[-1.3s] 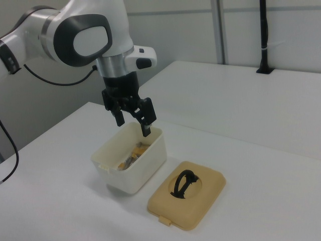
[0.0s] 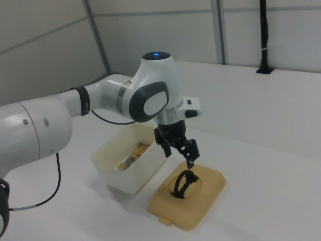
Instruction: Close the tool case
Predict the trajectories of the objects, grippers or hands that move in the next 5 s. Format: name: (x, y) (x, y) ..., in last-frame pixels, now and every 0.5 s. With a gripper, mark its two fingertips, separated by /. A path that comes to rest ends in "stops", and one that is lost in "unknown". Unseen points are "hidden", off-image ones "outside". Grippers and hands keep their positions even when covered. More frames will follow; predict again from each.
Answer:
tan lid with black handle: (187, 195) (187, 195) (187, 195) (187, 194) (185, 192) (189, 185) (180, 174) (163, 161) (145, 155) (132, 150) (134, 145)
gripper: (191, 167)/(170, 157) (188, 172)/(169, 163) (192, 179)/(175, 171) (188, 181)/(178, 177) (180, 178)/(178, 177) (185, 170)/(183, 169) (173, 151)/(171, 151) (158, 142)/(156, 141) (136, 137)/(134, 136) (124, 135)/(122, 134) (131, 130)/(129, 129)

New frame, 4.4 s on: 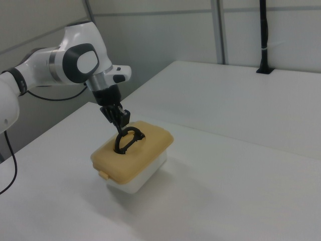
tan lid with black handle: (132, 152) (133, 146) (135, 141) (132, 141) (128, 141) (127, 143) stops
gripper: (125, 135)/(124, 134) (131, 132)/(129, 131) (128, 125)/(127, 124) (125, 125)/(124, 125) (122, 126)/(120, 126) (120, 129)/(117, 128) (123, 129)/(110, 127) (122, 128)/(104, 126) (133, 124)/(112, 122) (153, 135)/(131, 131) (160, 138)/(137, 132)

